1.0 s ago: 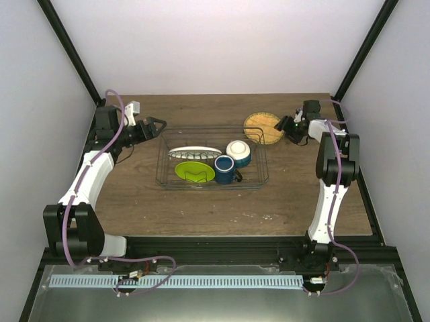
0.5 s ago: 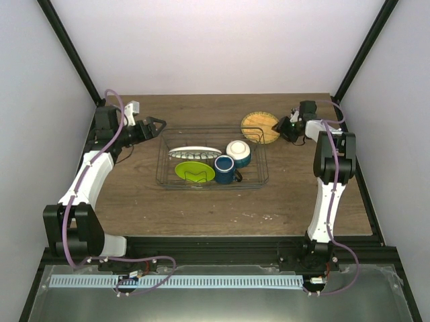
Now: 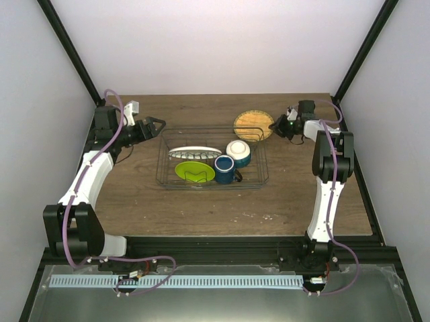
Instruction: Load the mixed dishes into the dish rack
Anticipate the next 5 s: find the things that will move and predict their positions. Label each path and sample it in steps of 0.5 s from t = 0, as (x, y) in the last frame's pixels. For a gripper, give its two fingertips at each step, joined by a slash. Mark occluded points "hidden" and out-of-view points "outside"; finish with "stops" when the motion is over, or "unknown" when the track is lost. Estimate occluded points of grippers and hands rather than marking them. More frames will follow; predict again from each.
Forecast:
orange woven plate: (254, 125) (260, 125) (273, 114) (273, 97) (255, 109) (221, 141) (210, 156) (202, 166) (199, 167) (197, 168) (196, 173)
robot's left gripper: (151, 128)/(165, 123) (151, 128)/(165, 123) (151, 132)/(165, 126) (151, 134)/(165, 129) (151, 135)/(165, 129) (151, 137)/(164, 129) (149, 135)/(163, 127) stops
robot's right gripper: (270, 128)/(270, 129) (277, 124)/(277, 125) (288, 114)/(289, 114) (293, 104)/(293, 104) (268, 107)/(269, 106) (243, 140)/(243, 139) (230, 157)/(231, 156) (223, 161)/(224, 160) (216, 164)/(217, 163) (214, 165)/(214, 164) (211, 171)/(212, 170)

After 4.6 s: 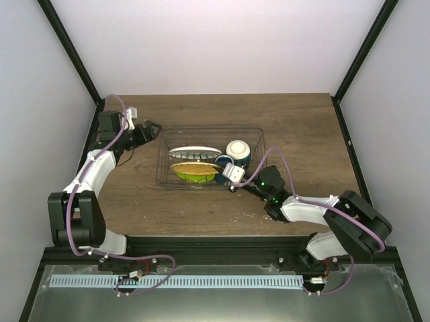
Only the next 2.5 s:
robot's left gripper: (147, 134)/(161, 127) (147, 134)/(161, 127) (147, 135)/(161, 127) (138, 118)/(153, 111) (125, 124)/(143, 115) (121, 127)/(140, 118)
robot's right gripper: (214, 165)/(214, 164) (211, 173)/(212, 172) (205, 178)/(209, 167) (222, 126)/(244, 108) (289, 112)/(312, 115) (289, 123)/(311, 127)

